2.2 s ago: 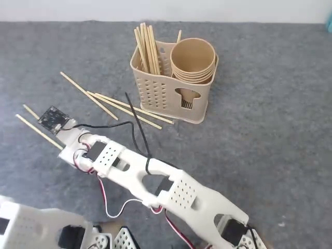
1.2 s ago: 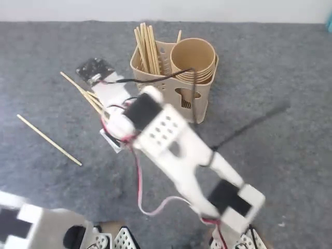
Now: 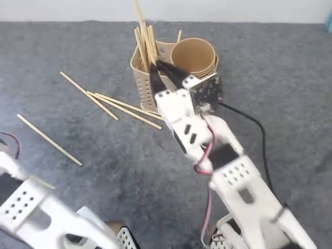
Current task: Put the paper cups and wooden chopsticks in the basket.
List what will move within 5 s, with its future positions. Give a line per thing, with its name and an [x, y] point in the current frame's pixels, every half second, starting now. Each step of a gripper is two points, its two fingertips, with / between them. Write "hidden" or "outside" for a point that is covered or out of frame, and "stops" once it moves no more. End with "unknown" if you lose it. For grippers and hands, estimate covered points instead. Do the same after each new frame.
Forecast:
wooden chopstick: [147, 39] [155, 34] [166, 56] [175, 64] [175, 64] [175, 64] [174, 64] stops
wooden chopstick: [20, 170] [20, 170] [20, 169] [27, 150] [34, 81] [92, 28] [123, 34] [143, 53] [151, 61] stops
left gripper: [0, 160]/[3, 158] [0, 161]/[3, 159] [0, 159]/[3, 157] [1, 134]/[4, 132] [0, 46]/[3, 45] [62, 6]/[69, 6] [95, 0]/[114, 0] [116, 1]/[149, 1] [93, 29]/[126, 24] [36, 90]/[59, 78] [12, 124]/[30, 110]
right gripper: [152, 63]/[157, 61] [151, 32]/[156, 30] [156, 44]/[169, 37] [188, 78]/[202, 72] [211, 134]/[223, 133] stops

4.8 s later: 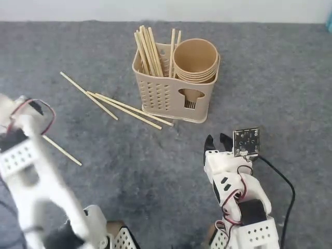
wooden chopstick: [89, 96] [89, 96] [89, 96] [89, 96] [89, 96] [89, 96] [89, 96] [89, 96] [93, 100] [109, 113] [137, 138]
left gripper: [10, 119]/[32, 105] [14, 129]/[28, 116] [20, 128]/[27, 120] [22, 127]/[24, 125] outside outside outside outside outside outside outside
right gripper: [210, 135]/[221, 134] [210, 135]/[221, 134] [210, 135]/[221, 134] [204, 135]/[215, 134] [176, 136]/[186, 132] [148, 136]/[157, 131] [124, 134]/[132, 128] [117, 125]/[123, 119] [113, 121]/[118, 117] [123, 131]/[126, 128] [155, 159]/[158, 156]

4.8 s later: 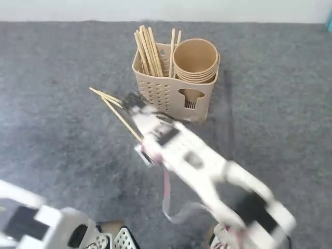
wooden chopstick: hidden hidden hidden [3, 209] [11, 206] [33, 193] [51, 180] [55, 176] [54, 176] [48, 168] [51, 129]
wooden chopstick: [129, 127] [148, 155] [148, 155] hidden [145, 156] [141, 118] [148, 61] [161, 34] [156, 50] [154, 61] [154, 61]
left gripper: outside outside outside outside [0, 196]/[3, 194] [11, 182]/[13, 180] [24, 165]/[26, 163] [28, 162]/[30, 160] [27, 161]/[30, 159] [14, 150]/[17, 147] [16, 100]/[19, 97]
right gripper: [142, 143]/[145, 140] [174, 183]/[178, 179] [148, 160]/[155, 155] [134, 147]/[141, 141] [129, 143]/[134, 139] [123, 99]/[127, 96] [130, 34]/[135, 32] [143, 0]/[149, 0] [142, 2]/[155, 0] [178, 42]/[193, 38] [203, 98]/[213, 95]

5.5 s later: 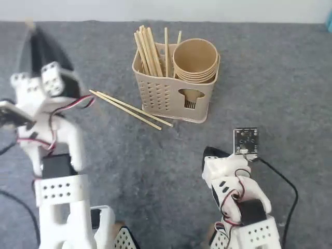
wooden chopstick: [63, 71] [116, 41] [140, 47] [144, 72] stops
wooden chopstick: [126, 109] [126, 109] [126, 109] [126, 109] [126, 109] [126, 109] [125, 110] [122, 121] [119, 144] [120, 155] [120, 154]
wooden chopstick: [134, 109] [134, 109] [134, 109] [134, 109] [134, 109] [134, 109] [134, 110] [129, 123] [124, 151] [126, 162] [128, 160]
left gripper: [32, 28]/[36, 26] outside outside outside [71, 41]/[93, 27] [81, 87]/[97, 77] [92, 99]/[100, 92] [94, 102]/[97, 99] [94, 116]/[100, 112] [93, 126]/[111, 115] [84, 127]/[111, 112]
right gripper: [206, 148]/[209, 147] [205, 145]/[207, 143] [204, 144]/[207, 142] [204, 144]/[207, 142] [204, 144]/[207, 142] [204, 144]/[207, 142] [204, 144]/[207, 142] [204, 144]/[207, 142] [203, 146]/[206, 144] [199, 150]/[201, 149] [183, 154]/[186, 151]

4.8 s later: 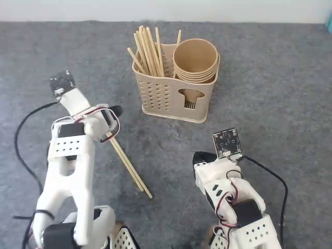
wooden chopstick: [128, 160] [128, 160] [128, 160] [128, 160] [128, 160] [129, 158] [130, 156] [135, 156] [149, 143] [167, 101] [175, 59]
left gripper: [91, 126]/[121, 108] [73, 130]/[96, 116] [54, 135]/[70, 124] [45, 138]/[58, 128] [43, 139]/[56, 129] [43, 139]/[56, 129] [43, 139]/[56, 129] [45, 138]/[58, 128] [53, 134]/[67, 124] [67, 128]/[84, 117] [75, 124]/[96, 109]
right gripper: [195, 154]/[198, 151] [166, 154]/[170, 151] [137, 154]/[141, 150] [122, 152]/[128, 147] [119, 149]/[126, 144] [121, 147]/[127, 143] [121, 144]/[126, 140] [122, 140]/[125, 137] [134, 120]/[138, 118] [160, 78]/[165, 75] [176, 38]/[181, 37]

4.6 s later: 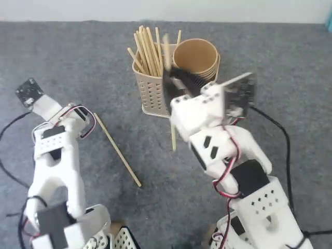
wooden chopstick: [118, 149] [118, 149] [118, 149] [118, 149] [118, 149] [118, 149] [118, 149] [113, 152] [106, 133] [103, 96] [99, 59]
wooden chopstick: [170, 92] [177, 51] [178, 24] [160, 55] [156, 61] stops
left gripper: [70, 127]/[87, 115] [76, 123]/[98, 107] [81, 120]/[107, 101] [83, 120]/[109, 101] [84, 120]/[111, 100] [85, 121]/[112, 102] [89, 123]/[114, 105] [93, 123]/[106, 114] [88, 97]/[91, 96] [78, 57]/[82, 56] [68, 17]/[72, 16]
right gripper: [165, 69]/[171, 67] [178, 31]/[184, 30] [188, 1]/[195, 1] [182, 4]/[202, 4] [195, 53]/[218, 55] [204, 116]/[224, 118] [205, 138]/[224, 139] [205, 136]/[224, 136] [211, 140]/[226, 140] [221, 146]/[230, 145] [230, 151]/[234, 150]

